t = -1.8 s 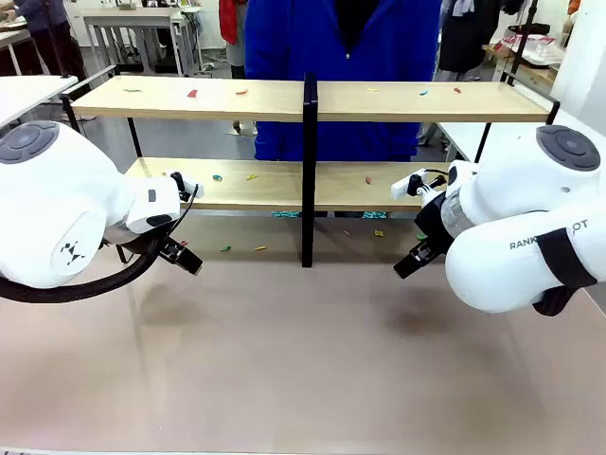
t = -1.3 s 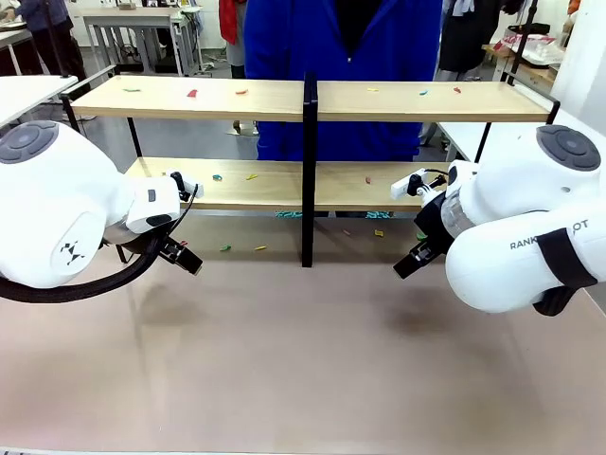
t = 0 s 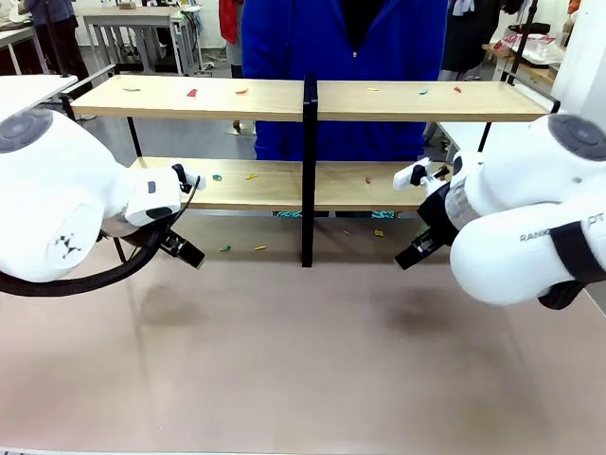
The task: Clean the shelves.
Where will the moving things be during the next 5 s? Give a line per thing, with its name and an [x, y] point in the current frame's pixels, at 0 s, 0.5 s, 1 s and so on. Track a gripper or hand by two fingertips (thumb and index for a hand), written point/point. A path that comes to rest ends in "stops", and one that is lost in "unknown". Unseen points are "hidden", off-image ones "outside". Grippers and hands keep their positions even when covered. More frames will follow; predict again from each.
turquoise microfiber duster: [363, 212] [363, 212] [363, 212] [359, 211] [338, 127] [358, 27] [374, 3] [384, 2] [420, 17] [430, 19] [432, 16]
hand on the right: outside outside outside outside [382, 78]/[374, 88] [371, 16]/[358, 26] [392, 0]/[381, 3] [395, 0]/[387, 7] [392, 2]/[383, 6] [393, 1]/[384, 4] [395, 0]/[386, 3]
robot's left gripper: [203, 263]/[171, 241] [160, 152]/[121, 126] outside outside outside [20, 50]/outside [17, 40]/outside stops
robot's right gripper: [431, 239]/[399, 261] [508, 153]/[470, 177] outside/[592, 134] outside outside outside outside outside outside outside outside

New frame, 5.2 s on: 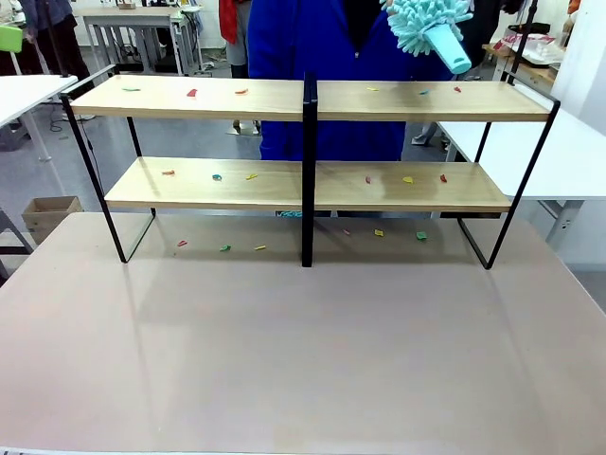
turquoise microfiber duster: [432, 18] [429, 22] [426, 19] [425, 21] [426, 22] [426, 21] [426, 17] [426, 13] [529, 9] [583, 56] [590, 74]
hand on the right: [395, 0]/[385, 5] [393, 1]/[383, 6] [392, 0]/[383, 4] [391, 1]/[382, 6] [391, 1]/[382, 6] [392, 15]/[377, 22] [394, 38]/[369, 49] [396, 61]/[362, 75] [407, 185]/[405, 193] [404, 210]/[408, 217] [398, 210]/[403, 217]
robot's right gripper: outside outside/[601, 15] [518, 24]/outside [477, 67]/[458, 18] [438, 57]/[427, 28] [436, 51]/[431, 38] [435, 51]/[432, 45] [448, 38]/[446, 31] outside outside outside

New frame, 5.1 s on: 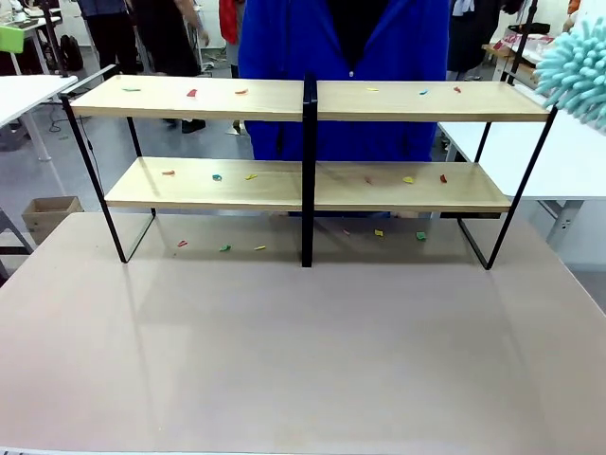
turquoise microfiber duster: [589, 76] [589, 76] [589, 76] [561, 187] [526, 325] [476, 337] [421, 318] [337, 312] [303, 310] [313, 327] [332, 355]
turquoise microfiber duster: hidden [337, 182] hidden hidden [324, 167] [325, 180] [327, 197] [335, 201] [352, 202] [378, 204] [407, 205]
hand on the left: [283, 210]/[276, 216] [326, 168]/[321, 178] [333, 162]/[328, 175] outside outside outside [338, 155]/[329, 165] [354, 158]/[344, 166] [370, 158]/[360, 166] [389, 158]/[380, 167] [412, 159]/[403, 168]
hand on the right: [397, 210]/[401, 217] outside [385, 163]/[390, 174] outside outside outside outside outside outside outside [425, 161]/[427, 173]
robot's right gripper: outside outside outside outside outside outside [489, 335]/[486, 336] [369, 313]/[363, 314] [351, 320]/[345, 321] [361, 329]/[356, 330] [415, 392]/[412, 397]

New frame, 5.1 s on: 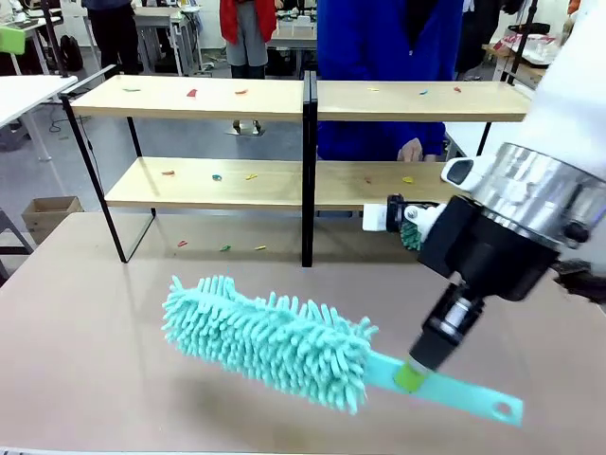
turquoise microfiber duster: [336, 360] [284, 282] [270, 261] [273, 270] [280, 286] [282, 264] [281, 262] [281, 264] [269, 263] [249, 265] [230, 267]
turquoise microfiber duster: [413, 206] [437, 209] [451, 210] [445, 202] [435, 191] hidden hidden hidden hidden hidden [377, 194]
green paper scrap: [225, 248] hidden [225, 248] hidden hidden hidden [225, 248] [225, 248] [225, 248] [214, 253] [194, 259]
robot's right gripper: [405, 380]/[401, 384] [328, 305]/[322, 306] [315, 282]/[309, 282] [306, 291]/[300, 291] [318, 301]/[312, 301] [313, 282]/[309, 282] [309, 277]/[304, 276] [303, 282]/[297, 281] [289, 284]/[283, 284] [272, 289]/[266, 289] [252, 291]/[247, 291]

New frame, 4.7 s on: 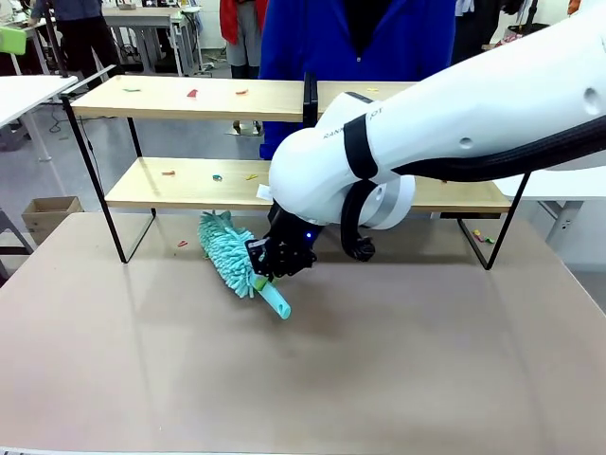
turquoise microfiber duster: [241, 266] [223, 267] [215, 267] [214, 277] [210, 331] [225, 297] [258, 289] [303, 254] [461, 164] [578, 63] hidden
turquoise microfiber duster: hidden [377, 194] [374, 30] [298, 17] [279, 36] [241, 57] [199, 57] [174, 54] [145, 55] [135, 52] [198, 118]
red paper scrap: [192, 93] [192, 93] [192, 93] [192, 93] [192, 93] [192, 93] [159, 93] hidden [105, 227] stops
orange paper scrap: [241, 92] [241, 92] [241, 92] [241, 92] [241, 92] hidden hidden [114, 88] [92, 187] [80, 236] [80, 236]
red paper scrap: [182, 244] [176, 244] hidden hidden [135, 269] hidden hidden [135, 269] stops
green paper scrap: [207, 256] [186, 261] [176, 264] [161, 282] hidden [129, 370] stops
yellow paper scrap: hidden hidden hidden hidden hidden [129, 339] hidden [179, 347] stops
hand on the left: outside outside [331, 39]/[325, 48] [281, 11]/[275, 26] [283, 16]/[271, 27] [256, 27]/[246, 27] [230, 30]/[223, 29] [211, 28]/[204, 27] [191, 28]/[183, 27] [184, 25]/[176, 25] [215, 84]/[207, 88]
robot's right gripper: [264, 288]/[259, 288] [247, 290]/[242, 290] [242, 287]/[236, 287] [251, 290]/[246, 291] [283, 321]/[281, 323] [317, 298]/[316, 299] [341, 304]/[340, 305] [374, 281]/[374, 281] [575, 232]/[580, 231] outside outside

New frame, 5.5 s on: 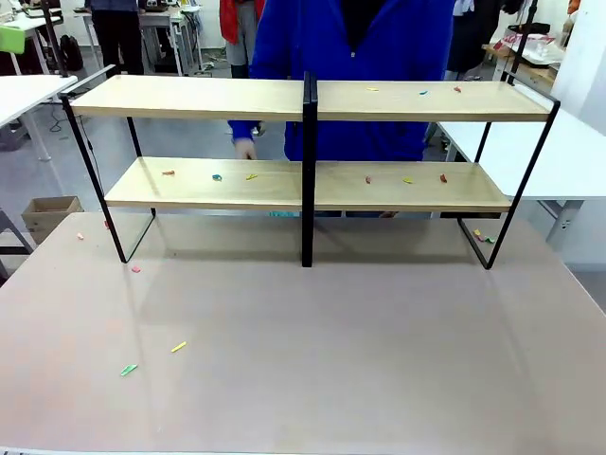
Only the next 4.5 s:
turquoise microfiber duster: hidden hidden hidden [535, 36] [493, 47] [469, 53] [450, 61] [473, 73] [528, 77] [516, 68]
turquoise microfiber duster: [276, 202] [295, 212] hidden hidden [289, 188] [272, 126] [273, 104] [283, 140] [250, 142] [204, 138]
red paper scrap: [457, 90] [457, 90] [457, 90] [457, 90] [457, 90] hidden [457, 90] hidden hidden [476, 227]
hand on the left: [254, 160]/[245, 168] [291, 209]/[286, 216] [278, 211]/[272, 216] [287, 201]/[281, 207] [286, 145]/[281, 157] [259, 76]/[252, 85] [265, 58]/[259, 70] [288, 87]/[279, 96] [273, 90]/[263, 97] [242, 92]/[232, 96]
robot's right gripper: outside outside outside [566, 67]/[563, 64] [564, 73]/[559, 72] [509, 61]/[502, 59] [473, 81]/[467, 79] [511, 83]/[503, 82] [574, 88]/[564, 87] [548, 83]/[539, 81]

